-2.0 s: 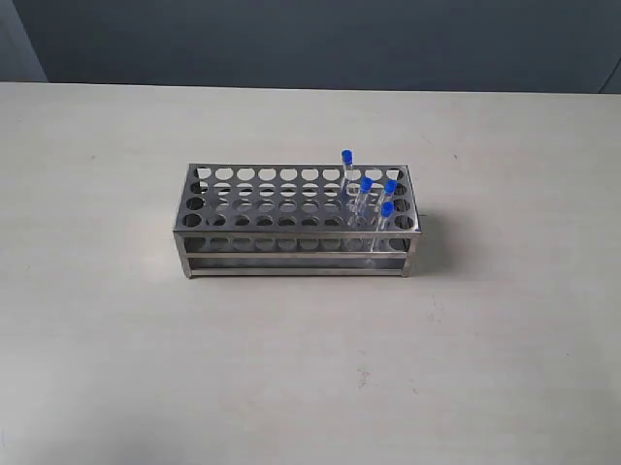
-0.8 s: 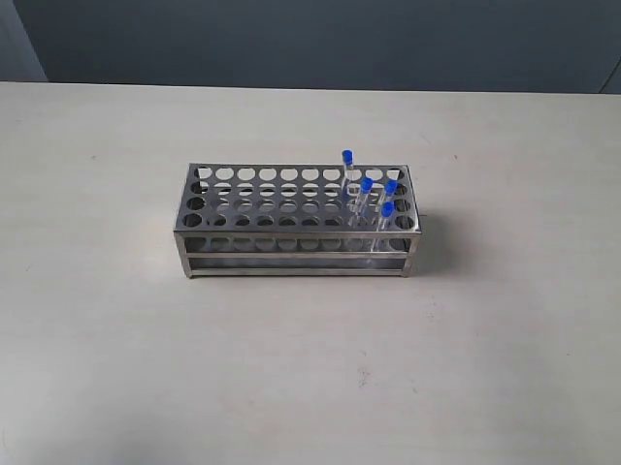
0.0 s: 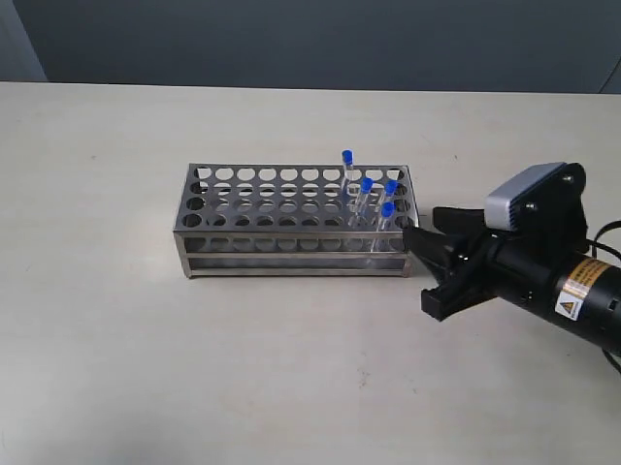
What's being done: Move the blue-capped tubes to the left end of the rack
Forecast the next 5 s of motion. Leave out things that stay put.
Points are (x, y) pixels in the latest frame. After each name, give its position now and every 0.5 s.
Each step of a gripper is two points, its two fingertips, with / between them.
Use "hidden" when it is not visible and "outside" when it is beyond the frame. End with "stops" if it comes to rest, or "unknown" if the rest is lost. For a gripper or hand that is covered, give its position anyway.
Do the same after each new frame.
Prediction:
blue-capped clear test tube: (379, 232) (379, 232) (379, 232) (384, 223) (392, 183) (310, 128) (222, 125) (204, 152) (206, 171) (205, 181) (205, 183)
robot's right gripper: (405, 233)/(436, 212) (368, 226)/(403, 204) (355, 217)/(379, 201) (364, 211)/(373, 206) (378, 168)/(388, 162) (310, 67)/(320, 59) (181, 113)/(189, 105) (184, 129)/(192, 122) (188, 154)/(195, 147) (173, 149)/(180, 141) (175, 166)/(182, 159)

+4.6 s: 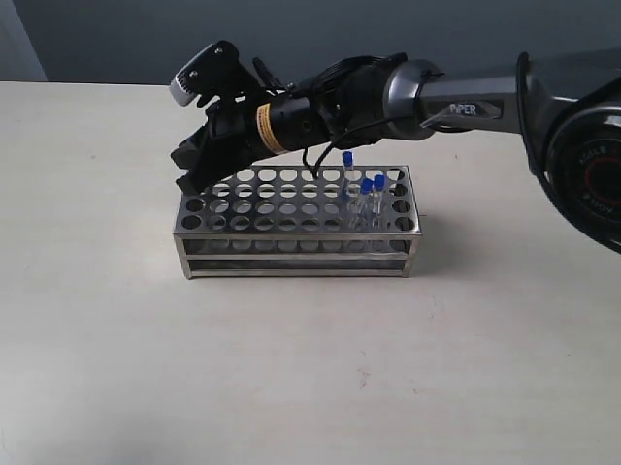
blue-capped clear test tube: (346, 182) (346, 182) (346, 182) (346, 182) (346, 182) (346, 182) (346, 182) (347, 181) (350, 152) (297, 149) (228, 155)
robot's right gripper: (174, 160)/(181, 152) (172, 168)/(180, 159) (161, 123)/(182, 103) (286, 100)/(305, 86) (345, 149)/(374, 130) (331, 155)/(365, 134) (334, 153)/(366, 132) (339, 155)/(356, 144) (338, 136)/(347, 130) (266, 83)/(275, 75) (185, 125)/(193, 116)

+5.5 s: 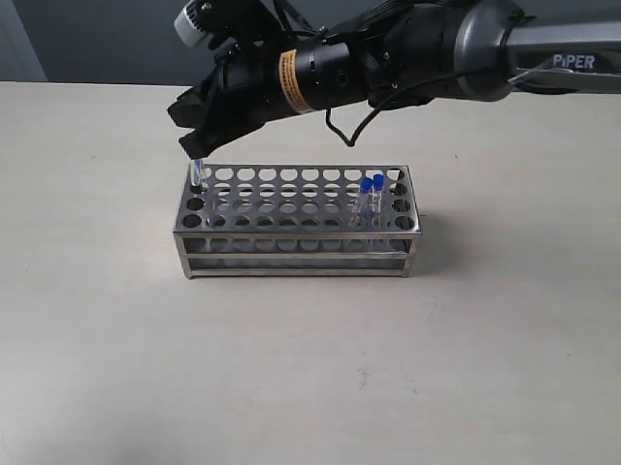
blue-capped clear test tube: (195, 146) (198, 180) (198, 190) (199, 195) (201, 200) stops
blue-capped clear test tube: (376, 211) (376, 211) (376, 211) (376, 211) (376, 211) (376, 211) (376, 211) (376, 211) (377, 211) (378, 210) (381, 196)
robot's right gripper: (174, 115)/(182, 107) (171, 157)/(178, 148) (151, 169)/(171, 143) (305, 71)/(327, 54) (352, 159)/(373, 140) (375, 171)/(398, 153) (383, 178)/(404, 167) (372, 191)/(394, 176) (373, 190)/(392, 177) (376, 189)/(386, 181) (371, 184)/(380, 178)

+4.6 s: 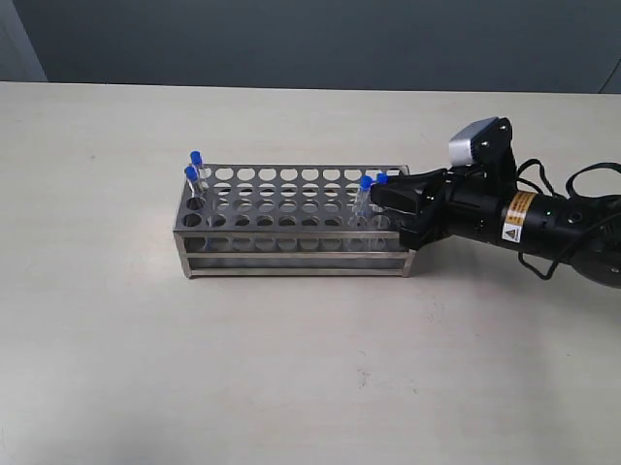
blue-capped clear test tube: (377, 210) (381, 193) (385, 175) (331, 127) (214, 143) (186, 165) (194, 176) (199, 188) (200, 201) (202, 212) (202, 212)
robot's right gripper: (372, 191)/(382, 183) (369, 183)/(377, 177) (376, 158)/(384, 152) (352, 60)/(362, 53) (175, 123)/(184, 113) (165, 133)/(173, 124) (177, 150)/(185, 142) (179, 159)/(187, 152) (173, 177)/(194, 154) (196, 119)/(217, 96) (359, 156)/(395, 131)

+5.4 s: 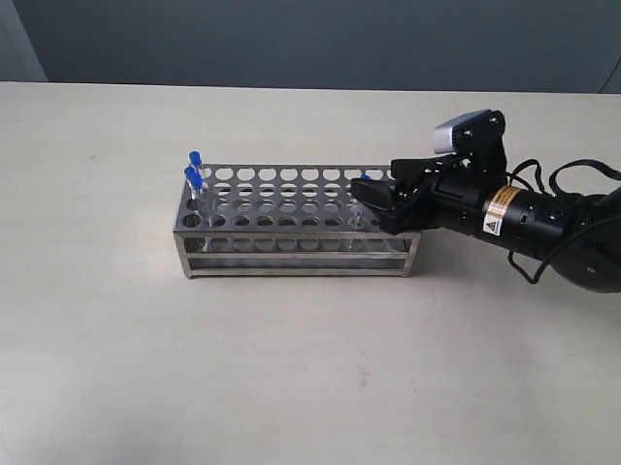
blue-capped clear test tube: (357, 212) (355, 211) (357, 166) (288, 149) (192, 169) (190, 186) (189, 203) (189, 216) (192, 222) stops
robot's right gripper: (354, 186)/(392, 166) (337, 183)/(361, 169) (343, 145)/(350, 141) (267, 65)/(275, 58) (156, 142)/(164, 133) (138, 157)/(146, 149) (143, 184)/(157, 169) (212, 45)/(212, 45) outside outside outside

